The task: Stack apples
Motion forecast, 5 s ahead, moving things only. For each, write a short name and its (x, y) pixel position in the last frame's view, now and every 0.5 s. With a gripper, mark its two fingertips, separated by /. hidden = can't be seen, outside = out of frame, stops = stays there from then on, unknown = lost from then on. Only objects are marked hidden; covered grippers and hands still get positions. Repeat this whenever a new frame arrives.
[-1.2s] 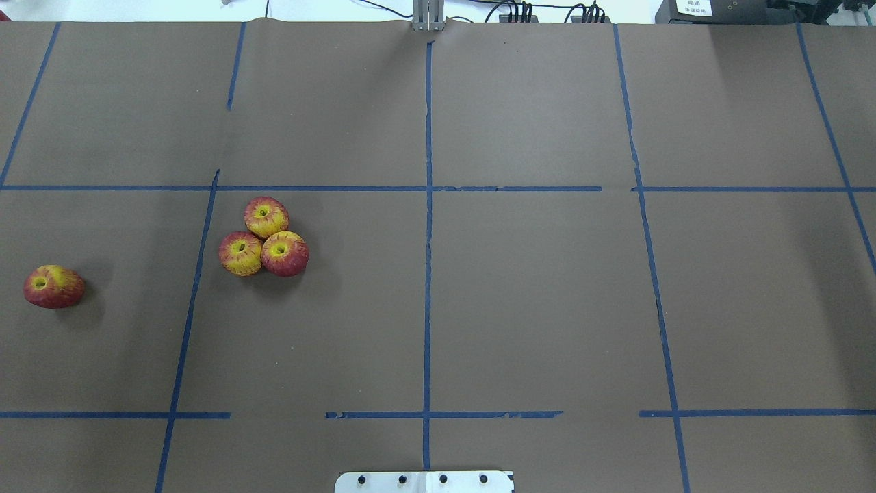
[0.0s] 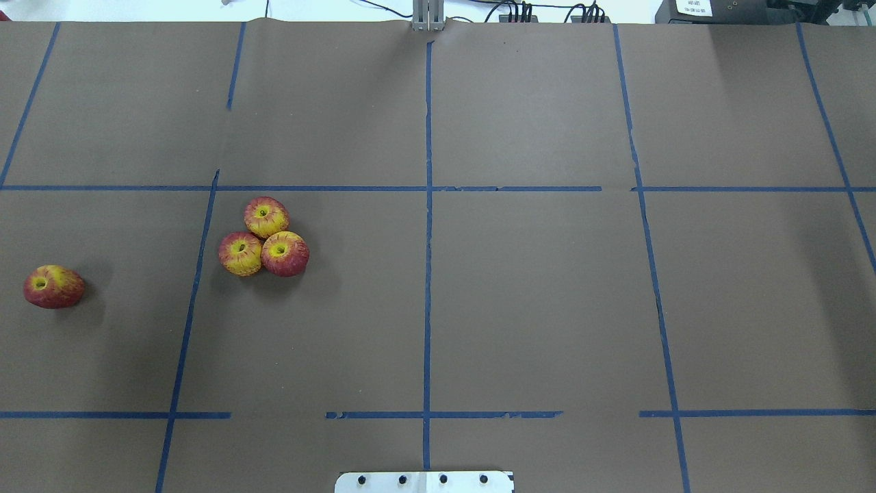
red-yellow apple: (55, 286) (55, 286) (55, 286) (55, 288) (57, 289) (63, 293) (70, 297) (85, 297) (166, 263) (233, 216) (258, 225)
black robot gripper: outside (33, 260)/(30, 263) (52, 274)/(48, 278) (64, 285)/(60, 287) (74, 288)/(70, 291) (84, 290)/(80, 294) (95, 292)/(91, 296) (114, 288)/(110, 294) (194, 250)/(189, 256) (257, 202)/(253, 209) (282, 213)/(278, 218)

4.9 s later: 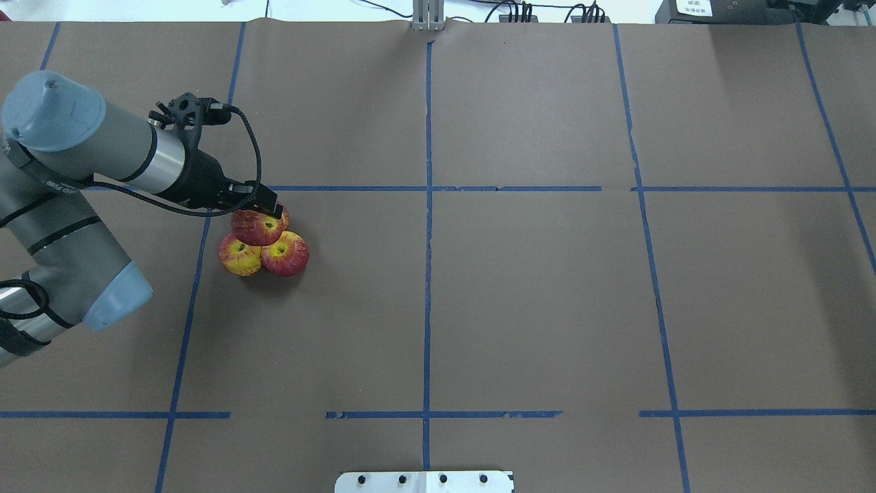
black robot gripper: (282, 212)/(278, 218) (281, 219)/(277, 224) (271, 223)/(267, 229) (275, 224)/(271, 228) (263, 224)/(258, 227) (154, 228)/(149, 232) (70, 231)/(66, 236) outside outside outside outside

